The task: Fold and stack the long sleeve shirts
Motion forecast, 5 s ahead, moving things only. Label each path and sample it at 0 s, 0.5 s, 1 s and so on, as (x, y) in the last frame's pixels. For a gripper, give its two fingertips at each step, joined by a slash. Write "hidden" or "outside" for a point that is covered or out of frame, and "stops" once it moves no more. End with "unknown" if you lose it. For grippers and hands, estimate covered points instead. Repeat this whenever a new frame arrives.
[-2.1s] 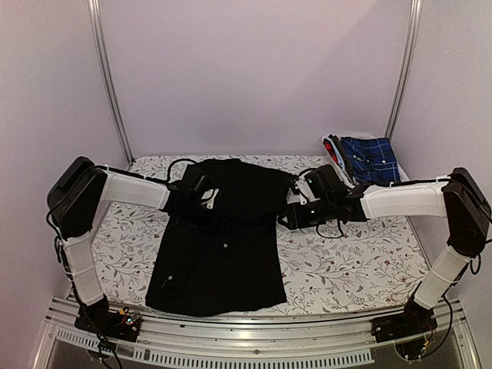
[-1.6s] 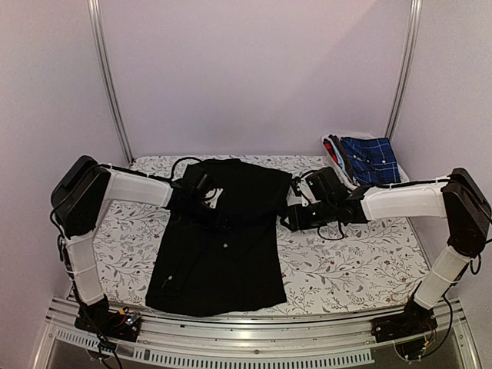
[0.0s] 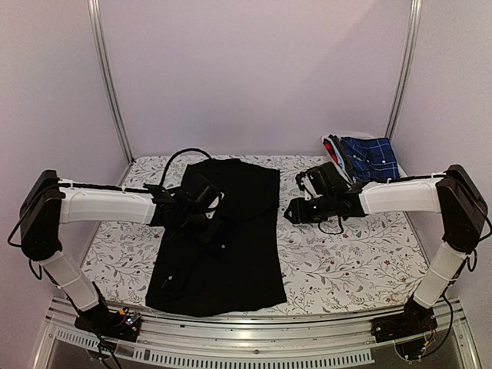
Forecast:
robot's left gripper: (205, 222)/(220, 231) (191, 228)/(206, 225) (170, 225)/(182, 217) (170, 225)/(181, 217) (174, 241)/(185, 228) (182, 237)/(190, 219) (183, 238)/(189, 216) (187, 234)/(189, 212) (189, 228)/(191, 212) (193, 224)/(193, 214) (194, 213)/(194, 213)
robot's right gripper: (285, 215)/(298, 215) (275, 208)/(290, 208) (207, 225)/(228, 223) (209, 236)/(224, 237) (210, 235)/(210, 235) (199, 217)/(200, 217) (205, 215)/(205, 215) (203, 210)/(203, 210) (204, 211)/(204, 212) (206, 214)/(206, 214) (209, 215)/(216, 222)

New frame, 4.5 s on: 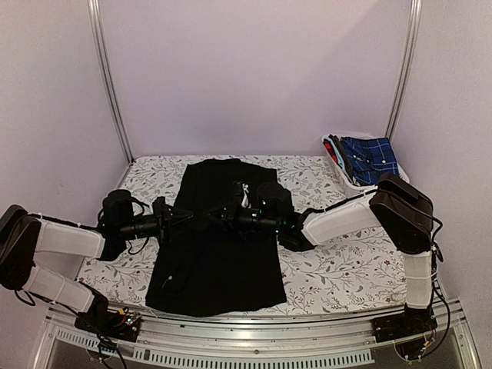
black long sleeve shirt: (221, 241) (221, 240) (221, 240) (220, 239) (224, 240) (244, 241) (245, 239) (245, 238) (245, 238) (240, 234) (231, 234)
robot's left gripper: (193, 224)/(193, 214) (194, 210)/(194, 210) (188, 179)/(188, 179) (179, 168)/(179, 168) (183, 172)/(183, 172) (194, 162)/(194, 162) (197, 150)/(197, 150) (200, 147)/(200, 147) (202, 141)/(202, 141) (198, 110)/(198, 110) (160, 118)/(160, 118)
robot's right gripper: (206, 214)/(206, 214) (211, 214)/(218, 223) (267, 203)/(279, 209) (261, 229)/(267, 230) (263, 237)/(268, 237) (286, 230)/(294, 230) (320, 263)/(328, 263) (328, 275)/(335, 275) (323, 278)/(324, 278) (316, 264)/(316, 264) (277, 277)/(278, 277)

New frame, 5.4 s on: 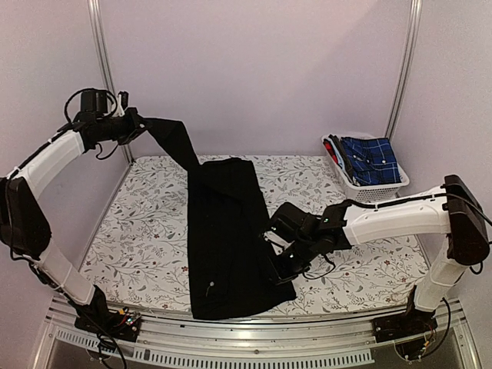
black long sleeve shirt: (226, 233) (223, 228) (223, 229) (222, 230) (224, 232) (228, 238) (232, 243) stops
robot's left gripper: (151, 124)/(151, 124) (154, 96)/(154, 96) (159, 98)/(159, 98) (158, 102)/(158, 102) (165, 121)/(165, 121) (203, 156)/(203, 156) (237, 215)/(238, 215) (246, 233)/(248, 233) (247, 234)/(255, 235) (236, 218)/(248, 217) (213, 218)/(228, 212)
robot's right gripper: (267, 282)/(267, 282) (260, 278)/(261, 278) (257, 280)/(258, 280) (250, 285)/(250, 285) (243, 289)/(254, 285) (266, 226)/(281, 224) (270, 218)/(284, 217) (270, 219)/(285, 218) (274, 225)/(289, 224) (276, 227)/(293, 226) (273, 221)/(291, 219)

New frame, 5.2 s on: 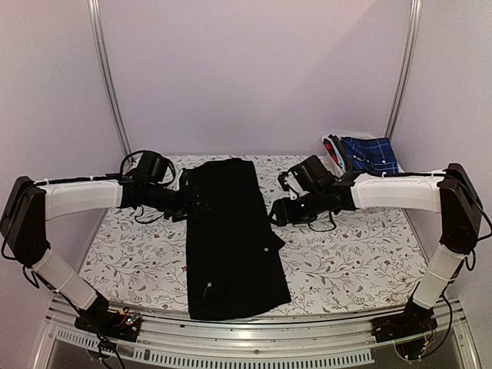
robot's left gripper: (198, 215)/(212, 207) (188, 219)/(201, 209) (193, 222)/(204, 213) (197, 224)/(206, 216) (202, 218)/(205, 215) (204, 217)/(204, 216) (205, 212)/(205, 212) (202, 219)/(206, 216) (195, 213)/(201, 209) (213, 201)/(217, 199) (217, 208)/(221, 206)
robot's right gripper: (269, 220)/(287, 218) (257, 226)/(275, 224) (279, 241)/(292, 240) (276, 240)/(282, 239) (276, 242)/(281, 241) (279, 244)/(282, 244) (275, 250)/(275, 250) (275, 263)/(275, 263) (275, 269)/(275, 269) (277, 273)/(277, 273) (275, 272)/(282, 272)

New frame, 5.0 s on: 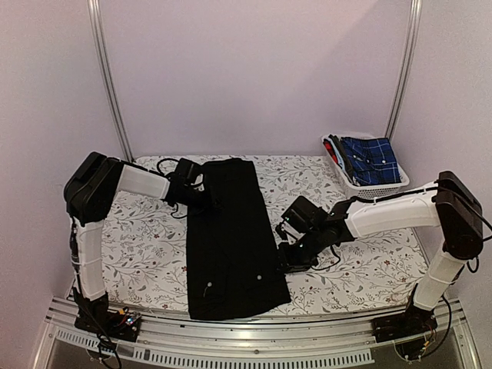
robot's left gripper: (217, 208)/(222, 206) (217, 200)/(223, 198) (223, 185)/(228, 182) (232, 187)/(236, 185) (248, 181)/(252, 178) (242, 168)/(253, 163) (214, 171)/(230, 164) (189, 224)/(205, 218) (180, 264)/(192, 259) (183, 278)/(195, 275) (191, 279)/(201, 276)
robot's right gripper: (275, 272)/(283, 272) (261, 243)/(274, 243) (243, 197)/(248, 197) (251, 210)/(254, 210) (267, 204)/(272, 205) (270, 195)/(281, 196) (276, 198)/(298, 200) (288, 220)/(311, 222) (284, 259)/(301, 260) (283, 270)/(296, 271) (280, 273)/(291, 275)

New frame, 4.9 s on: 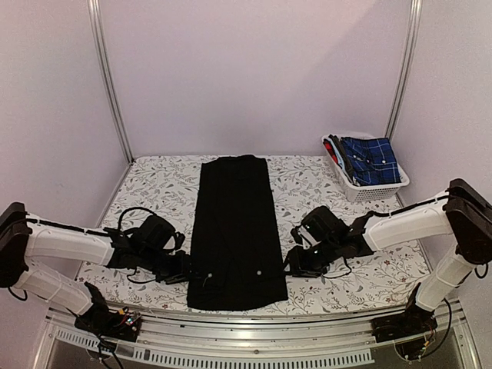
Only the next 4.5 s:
black long sleeve shirt: (236, 238) (236, 238) (237, 239) (238, 239) (238, 239) (238, 239) (238, 239) (237, 238) (235, 218) (234, 204)
robot's left gripper: (191, 279)/(201, 275) (190, 279)/(202, 276) (198, 283)/(204, 281) (199, 287)/(209, 284) (198, 286)/(208, 283) (193, 285)/(205, 283) (201, 288)/(203, 287) (201, 289)/(201, 289) (199, 259)/(199, 259) (201, 220)/(201, 220)
robot's right gripper: (280, 272)/(292, 274) (279, 273)/(289, 275) (279, 273)/(287, 275) (282, 273)/(291, 275) (283, 273)/(291, 275) (285, 274)/(291, 275) (286, 273)/(288, 273) (286, 272)/(286, 273) (276, 247)/(276, 247) (262, 209)/(262, 209)

